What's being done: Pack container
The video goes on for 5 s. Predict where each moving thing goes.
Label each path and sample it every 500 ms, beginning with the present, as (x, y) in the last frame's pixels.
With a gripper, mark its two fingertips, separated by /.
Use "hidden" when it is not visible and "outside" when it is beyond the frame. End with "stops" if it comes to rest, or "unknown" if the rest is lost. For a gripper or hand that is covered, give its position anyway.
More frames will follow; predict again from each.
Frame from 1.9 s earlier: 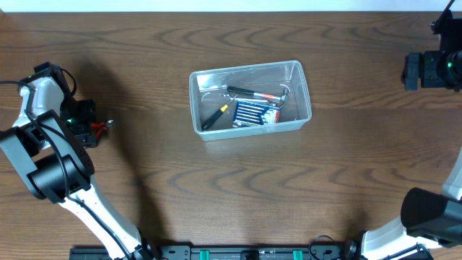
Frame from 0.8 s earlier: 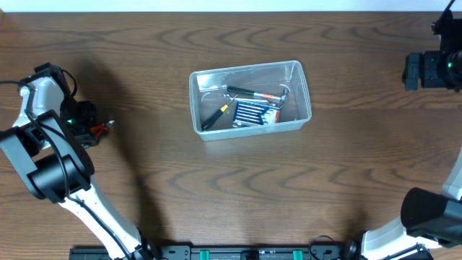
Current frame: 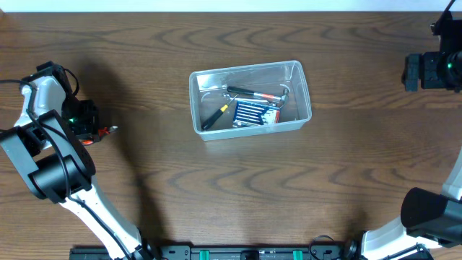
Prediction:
red-handled pliers: (99, 134) (98, 134) (98, 134) (97, 133) (96, 132) (102, 128) hidden hidden hidden (247, 105) (246, 110)
robot's left gripper: (96, 139)/(97, 129) (96, 138)/(97, 129) (100, 141)/(102, 127) (102, 137)/(102, 131) (102, 135)/(102, 132) (106, 135)/(107, 133) (118, 108)/(120, 106) (184, 90)/(187, 90) (226, 83)/(227, 86) (236, 102)/(237, 104) (235, 106)/(236, 114)
robot's right gripper: (404, 79)/(452, 78) (406, 84)/(454, 83) (405, 86)/(454, 85) (405, 86)/(454, 85) (405, 86)/(454, 85) (405, 86)/(454, 85) (406, 82)/(455, 82) (410, 67)/(460, 66) stops

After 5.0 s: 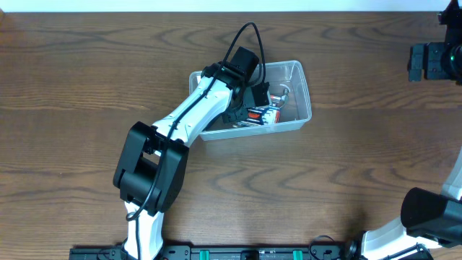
robot's left gripper: (235, 106)/(236, 114) (230, 97)/(236, 123) (162, 55)/(201, 73) (99, 94)/(146, 89) (127, 131)/(169, 131) (138, 145)/(179, 151) stops
robot's right gripper: (410, 66)/(460, 65) (408, 64)/(457, 63) (367, 34)/(415, 23) (369, 53)/(414, 55) (365, 106)/(411, 112) (356, 156)/(400, 160) (354, 164)/(397, 169) (353, 172)/(396, 176) (355, 155)/(402, 155) (334, 145)/(371, 145) (332, 145)/(368, 145)

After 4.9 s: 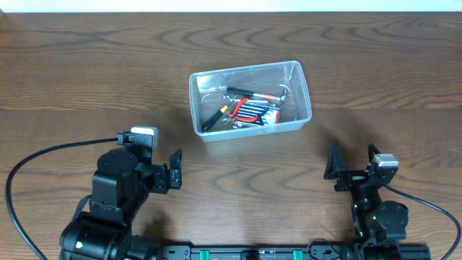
robot's left gripper: (138, 146)/(179, 152) (138, 146)/(179, 152) (138, 146)/(179, 152) (138, 146)/(179, 152) (139, 151)/(179, 158) (129, 146)/(168, 150) (117, 151)/(157, 153) (116, 149)/(156, 147) stops

